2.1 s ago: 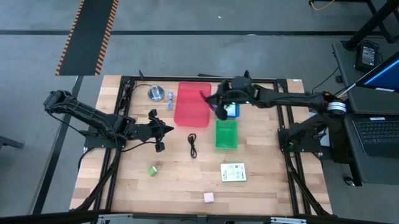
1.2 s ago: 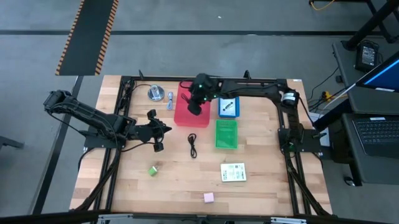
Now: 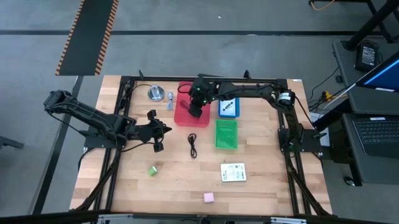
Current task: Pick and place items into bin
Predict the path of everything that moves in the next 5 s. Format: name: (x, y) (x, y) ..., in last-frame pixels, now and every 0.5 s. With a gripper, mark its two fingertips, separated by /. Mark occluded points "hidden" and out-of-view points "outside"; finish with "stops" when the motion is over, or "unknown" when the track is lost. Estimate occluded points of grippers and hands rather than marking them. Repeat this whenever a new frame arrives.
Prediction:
robot's left gripper: (172, 129)/(172, 129) (170, 128)/(170, 128) (169, 127)/(169, 127) (170, 126)/(170, 126) (169, 122)/(169, 122) (167, 112)/(169, 115) (165, 108)/(170, 115) (163, 100)/(169, 105) (163, 102)/(169, 106) (166, 105)/(171, 109) (169, 104)/(174, 108)
robot's right gripper: (190, 105)/(191, 103) (195, 99)/(195, 99) (202, 107)/(202, 107) (208, 124)/(208, 124) (211, 137)/(211, 137) stops

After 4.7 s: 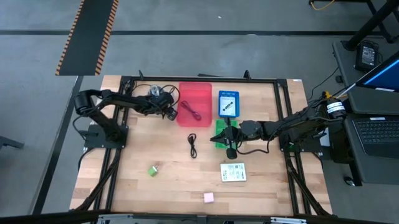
light grey coiled cable: hidden hidden hidden hidden hidden (182, 115) (187, 112) (191, 108) (192, 104) (193, 103) (189, 107)
robot's left gripper: (166, 105)/(172, 109) (168, 103)/(174, 107) (168, 106)/(169, 107) (164, 105)/(164, 106) (170, 108)/(171, 109) (178, 122)/(179, 122) (178, 118)/(178, 119) (188, 114)/(188, 115) (190, 110)/(191, 111) (189, 105)/(190, 107) (188, 102)/(190, 105)

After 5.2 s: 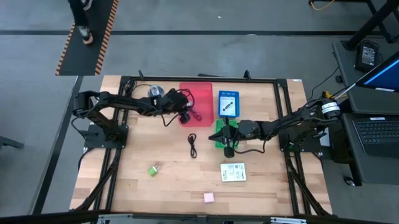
robot's left gripper: (190, 103)/(192, 107) (201, 124)/(201, 126) (203, 145)/(203, 145) (216, 159)/(216, 159) (222, 163)/(222, 163) (223, 161)/(222, 162) (223, 159)/(222, 161) (222, 159)/(222, 161) (222, 162)/(221, 167) (220, 167)/(218, 174) (217, 170)/(214, 177)
robot's right gripper: (209, 138)/(209, 138) (211, 141)/(211, 141) (225, 147)/(225, 147) (239, 152)/(239, 152) (243, 157)/(243, 157) (245, 163)/(245, 163) (244, 164)/(244, 164) stops

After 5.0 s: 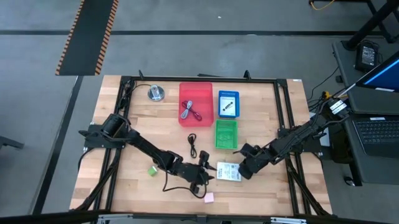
white and green flat box: (229, 172) (228, 171) (228, 171) (228, 170) (228, 170) (228, 170) (229, 169) (225, 162) (220, 151) (217, 144) (217, 139)
robot's left gripper: (217, 170)/(214, 177) (214, 167)/(211, 173) (214, 168)/(210, 174) (215, 169)/(211, 175) (222, 166)/(218, 171) (221, 168)/(219, 170) (220, 168)/(219, 169) (219, 169)/(219, 170) (212, 155)/(212, 156) (208, 143)/(208, 144) (208, 139)/(208, 140)
robot's right gripper: (242, 164)/(242, 164) (242, 164)/(242, 164) (242, 164)/(242, 164) (241, 164)/(241, 164) (241, 164)/(241, 164) (241, 164)/(241, 164) (240, 164)/(240, 164) (243, 163)/(243, 163) (245, 157)/(245, 157) (236, 150)/(236, 150) (231, 147)/(232, 142)

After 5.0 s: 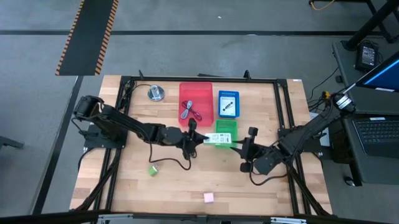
white and green flat box: (217, 139) (216, 140) (214, 141) (212, 131) (214, 118) (226, 103) stops
robot's left gripper: (208, 139)/(208, 140) (206, 139)/(206, 140) (205, 137)/(205, 138) (201, 126)/(200, 129) (190, 122)/(189, 125) (187, 117)/(187, 117) stops
robot's right gripper: (231, 147)/(232, 142) (226, 145)/(227, 137) (224, 143)/(225, 140) (222, 135)/(222, 134) (224, 122)/(224, 121) (235, 107)/(235, 106) (240, 105)/(240, 105) (236, 103)/(236, 102) stops

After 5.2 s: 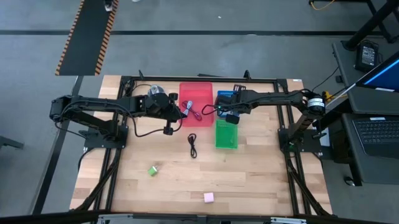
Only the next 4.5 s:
robot's right gripper: (233, 104)/(234, 101) (231, 107)/(232, 103) (230, 111)/(231, 108) (223, 136)/(223, 135) (222, 168)/(222, 168) (213, 194)/(213, 194) (212, 199)/(212, 197) (211, 205)/(210, 192) stops

